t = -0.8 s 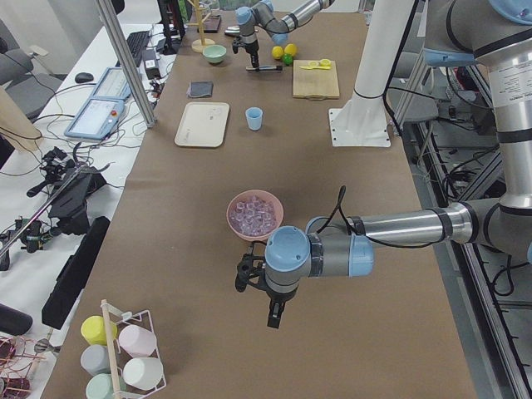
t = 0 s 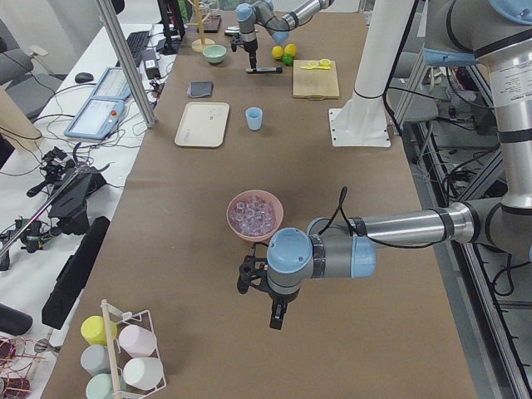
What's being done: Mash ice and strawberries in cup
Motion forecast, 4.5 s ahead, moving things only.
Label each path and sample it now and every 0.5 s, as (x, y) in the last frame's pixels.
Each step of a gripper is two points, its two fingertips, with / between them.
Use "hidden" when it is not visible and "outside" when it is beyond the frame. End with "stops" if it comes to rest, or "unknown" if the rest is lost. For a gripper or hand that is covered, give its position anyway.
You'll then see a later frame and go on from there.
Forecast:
robot's left gripper: (276, 321)/(283, 289) (277, 321)/(284, 289) (277, 321)/(284, 289) (275, 320)/(281, 288) (264, 304)/(268, 272) (258, 296)/(264, 266) stops
robot's right gripper: (255, 73)/(255, 64) (249, 58)/(249, 49) (262, 28)/(261, 20) (282, 10)/(282, 3) (288, 6)/outside (289, 7)/outside (290, 7)/outside (289, 5)/outside (288, 3)/outside (286, 2)/outside

